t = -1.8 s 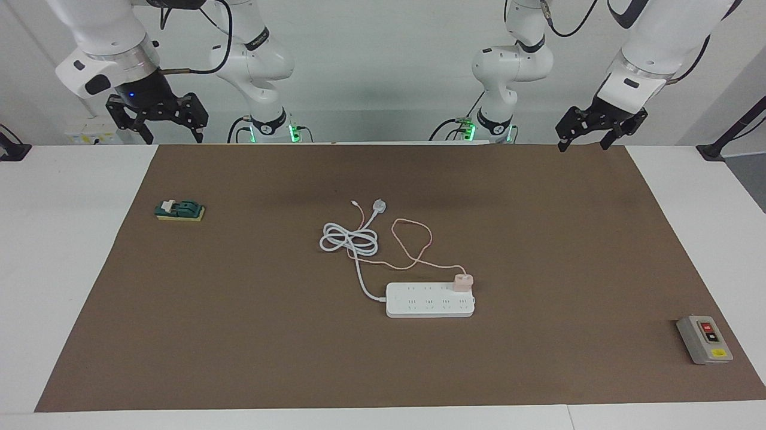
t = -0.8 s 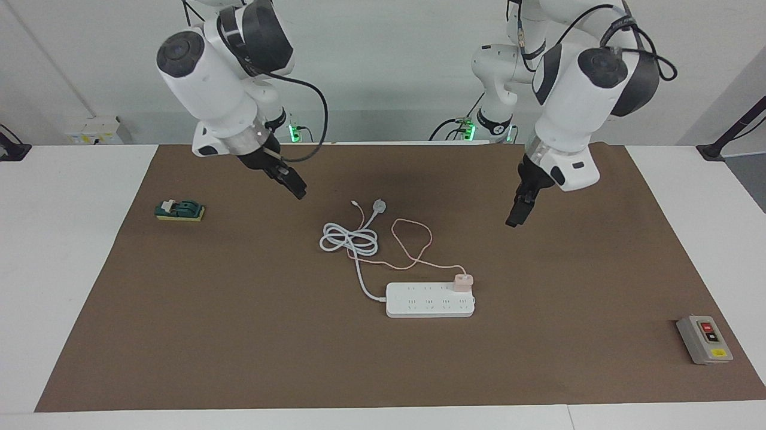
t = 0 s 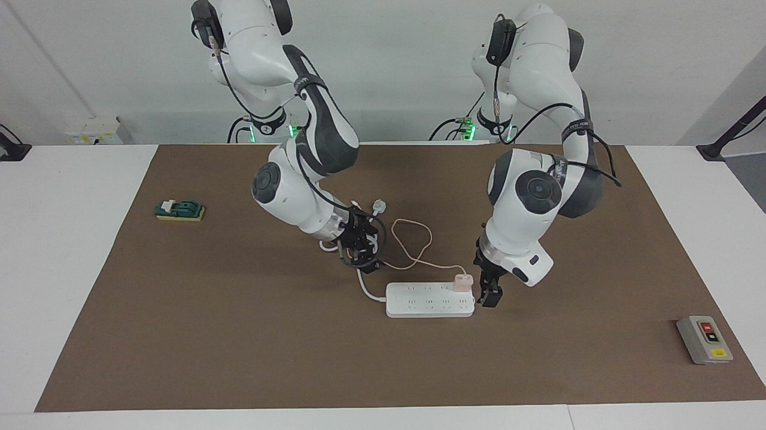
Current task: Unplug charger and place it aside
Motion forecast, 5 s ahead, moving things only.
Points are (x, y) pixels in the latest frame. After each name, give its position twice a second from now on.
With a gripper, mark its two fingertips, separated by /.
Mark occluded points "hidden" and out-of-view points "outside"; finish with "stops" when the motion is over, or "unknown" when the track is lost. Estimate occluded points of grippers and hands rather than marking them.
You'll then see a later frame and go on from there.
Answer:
robot's left gripper: (483, 299)/(479, 264) (478, 301)/(470, 267) (476, 301)/(467, 267) stops
robot's right gripper: (374, 234)/(380, 264) (391, 258)/(394, 290) (403, 271)/(407, 304) (406, 271)/(411, 304) (408, 272)/(414, 304) (407, 276)/(413, 307) (406, 278)/(413, 309) (405, 282)/(411, 313) stops

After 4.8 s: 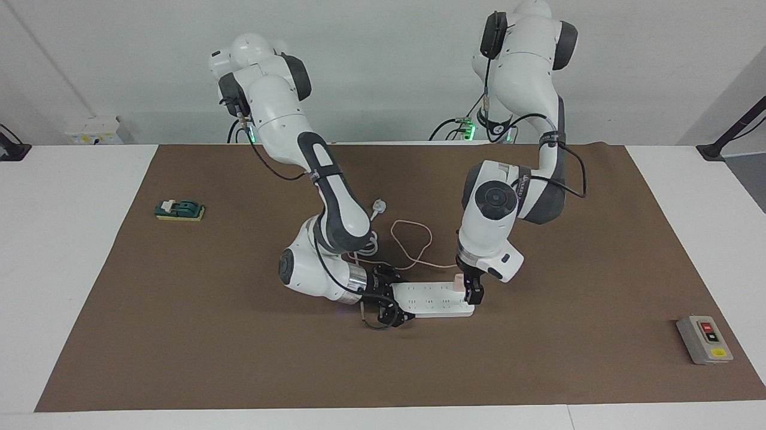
pink charger with cable: (463, 282) (463, 282) (462, 283) (462, 283) (462, 283) (464, 273) (469, 261) (489, 253) (512, 241) (514, 235) (513, 227)
robot's left gripper: (469, 299)/(463, 267) (467, 296)/(462, 268) (464, 290)/(462, 279) (464, 290)/(462, 279) (464, 289)/(463, 278) (470, 271)/(469, 260) (469, 269)/(471, 258) (485, 253)/(493, 246) (508, 241)/(519, 238) (507, 235)/(518, 234) (509, 225)/(519, 225)
robot's right gripper: (406, 285)/(412, 315) (406, 285)/(412, 315) (406, 285)/(412, 315) (406, 286)/(412, 315) (406, 286)/(412, 315) (406, 286)/(412, 315) (406, 286)/(412, 315) (407, 285)/(413, 315) (406, 285)/(412, 315) (396, 285)/(403, 315) (380, 278)/(387, 309)

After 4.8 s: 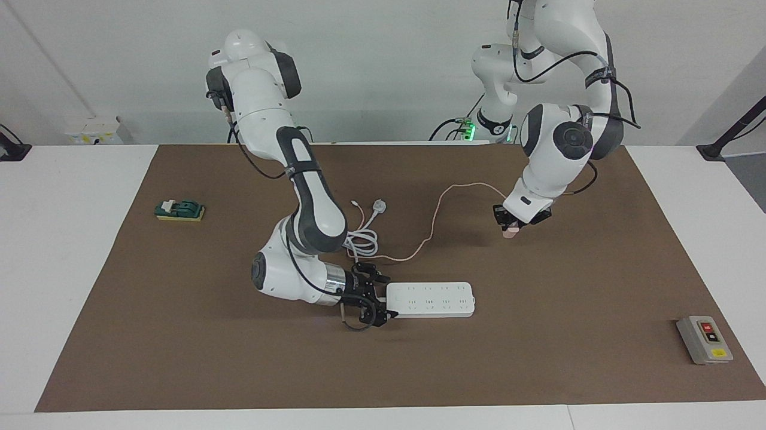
pink charger with cable: (511, 229) (516, 223) (524, 221) (531, 218) (541, 214) (547, 219) stops
robot's left gripper: (505, 228)/(516, 228) (511, 222)/(521, 223) (513, 219)/(523, 221) (529, 214)/(538, 217) (539, 212)/(547, 216) (548, 207)/(571, 215) (552, 208)/(576, 215) (534, 213)/(561, 209) (563, 204)/(593, 196) (579, 178)/(612, 171) (574, 173)/(610, 168)
robot's right gripper: (387, 282)/(394, 313) (368, 265)/(375, 298) (330, 238)/(339, 270) (273, 205)/(294, 228) (186, 195)/(227, 197) (144, 153)/(192, 150) (141, 136)/(188, 135) (142, 142)/(190, 141) (149, 142)/(196, 140) stops

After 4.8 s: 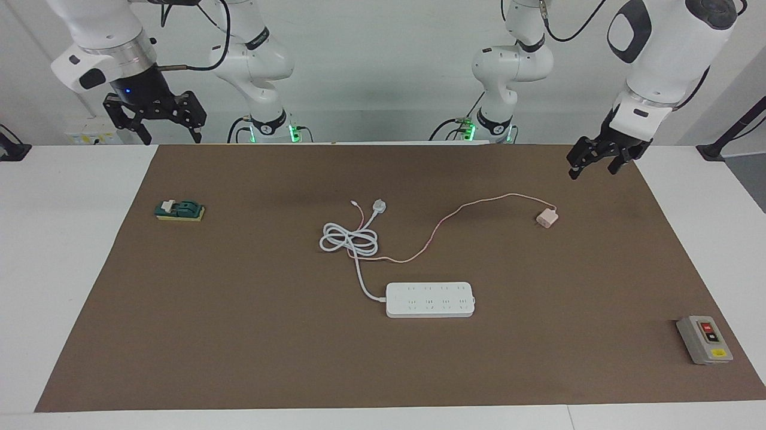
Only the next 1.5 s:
robot's left gripper: (575, 176)/(611, 171) (565, 169)/(602, 165) stops

